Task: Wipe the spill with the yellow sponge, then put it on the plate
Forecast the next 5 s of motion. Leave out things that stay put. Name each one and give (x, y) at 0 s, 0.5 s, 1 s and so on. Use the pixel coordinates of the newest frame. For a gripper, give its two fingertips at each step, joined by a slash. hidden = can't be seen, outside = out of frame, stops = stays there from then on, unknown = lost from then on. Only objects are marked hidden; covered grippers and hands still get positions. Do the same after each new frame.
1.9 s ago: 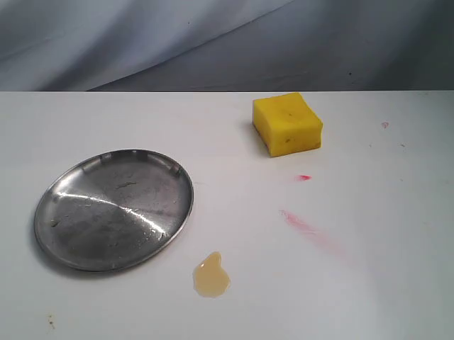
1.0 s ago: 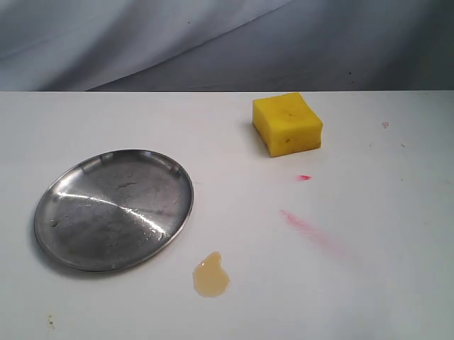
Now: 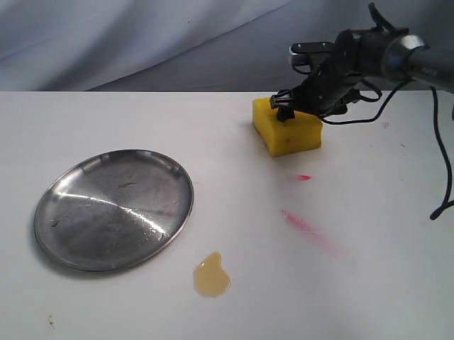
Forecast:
yellow sponge: (287, 124) (282, 135) (277, 146) (238, 217) (204, 261) (216, 280) (250, 257) (260, 257) (260, 258) (260, 260) (225, 293)
robot's right gripper: (281, 118)/(316, 115) (294, 127)/(300, 126) (290, 117)/(296, 116) (241, 209)/(247, 206) (205, 252)/(212, 247) (218, 273)/(224, 268) (231, 270)/(236, 265) (241, 272)/(245, 267) (240, 265)/(244, 261) (264, 257)/(268, 254) (220, 301)/(224, 296)

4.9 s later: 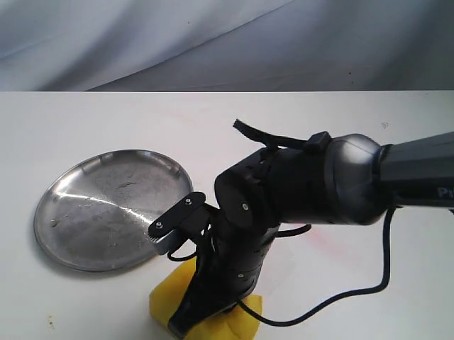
yellow sponge: (206, 306) (302, 240) (262, 268) (248, 280) (284, 221) (157, 159) (131, 169) (135, 185) (140, 195) stops
robot's right gripper: (209, 313)/(214, 308) (308, 239)/(313, 237) (250, 280)/(255, 276) (260, 270)/(264, 266) (299, 217)/(303, 214) (146, 128)/(151, 127) (129, 161)/(134, 160) (114, 174)/(153, 164) (151, 180)/(151, 180) (230, 190)/(230, 190) (409, 194)/(409, 194)

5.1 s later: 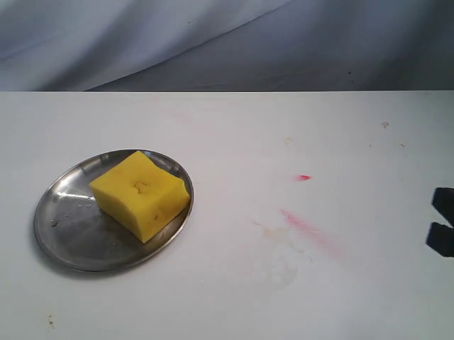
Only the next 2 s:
robot's right gripper: (442, 198)/(442, 198) outside outside outside outside

